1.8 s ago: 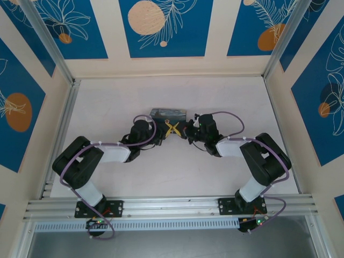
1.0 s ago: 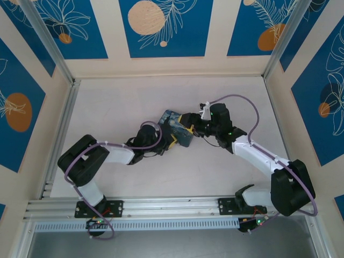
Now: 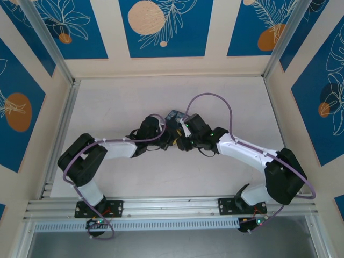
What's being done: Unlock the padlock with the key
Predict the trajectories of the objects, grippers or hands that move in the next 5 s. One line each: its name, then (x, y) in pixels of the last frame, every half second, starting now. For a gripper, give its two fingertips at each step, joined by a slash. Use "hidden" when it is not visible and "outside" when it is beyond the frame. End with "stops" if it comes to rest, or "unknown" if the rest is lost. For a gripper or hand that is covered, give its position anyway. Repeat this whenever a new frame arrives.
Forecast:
Starry Night tin box: (181, 126) (182, 125) (180, 124) (179, 123) (180, 125) (181, 126) (180, 122) (180, 118) (177, 117) stops
small silver key: hidden hidden hidden hidden hidden hidden (181, 144) (182, 141) (178, 138) (177, 138) (175, 139)
robot's left gripper: (181, 137)/(181, 137) (180, 137)/(180, 137) (178, 136)/(178, 135) (177, 134)/(177, 134) (179, 140)/(179, 139) (170, 150)/(178, 142) (156, 145)/(168, 134) (155, 130)/(169, 120) (154, 126)/(168, 117) stops
robot's right gripper: (180, 143)/(185, 141) (180, 140)/(185, 137) (180, 137)/(183, 135) (180, 136)/(180, 135) (177, 138)/(186, 137) (176, 146)/(185, 149) (180, 135)/(188, 140) (182, 129)/(189, 132) (179, 135)/(186, 137) (173, 133)/(180, 134) (173, 134)/(177, 134)

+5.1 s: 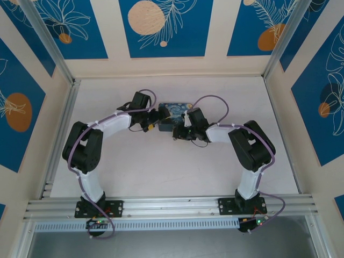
small blue padlock: (175, 134) (178, 136) (179, 136) (179, 135) (180, 134) (183, 132) stops
small silver key: (175, 139) (178, 141) (178, 140) (176, 139) (177, 138) (179, 135) (179, 135) (179, 135) (180, 135) stops
robot's left gripper: (154, 126)/(168, 117) (150, 118)/(165, 112) (149, 125)/(164, 120) (151, 127)/(166, 121) (152, 128)/(167, 121) (155, 127)/(170, 121) stops
robot's right gripper: (174, 134)/(177, 134) (179, 135)/(179, 135) (183, 136)/(183, 136) (182, 135)/(182, 135) (182, 134)/(182, 134) (198, 125)/(198, 125) (189, 128)/(192, 133) (182, 135)/(185, 139) (181, 130)/(183, 133) (187, 135)/(187, 135) (185, 132)/(188, 136)

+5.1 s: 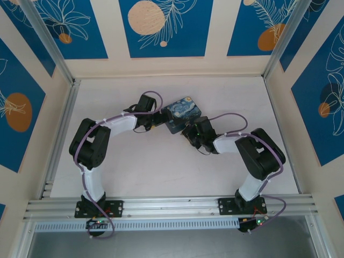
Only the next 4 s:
small blue padlock: (185, 130) (185, 130) (187, 128) (193, 124) (204, 124) (206, 129) (208, 134) (210, 139) (210, 139)
small silver key: (182, 134) (182, 134) (184, 132) (191, 126) (199, 126) (201, 131) (202, 136) (203, 141) (203, 141)
robot's left gripper: (157, 126)/(171, 120) (157, 126)/(171, 120) (158, 126)/(172, 120) (161, 124)/(172, 119) (159, 125)/(173, 119) (150, 128)/(166, 122) (114, 114)/(134, 113) (93, 131)/(112, 129) (102, 124)/(120, 125)
robot's right gripper: (184, 132)/(188, 136) (183, 129)/(186, 133) (187, 129)/(187, 129) (192, 122)/(192, 122) (204, 122)/(204, 122) (208, 131)/(213, 142) (222, 113)/(237, 124) (229, 124)/(247, 130) (219, 121)/(236, 122)

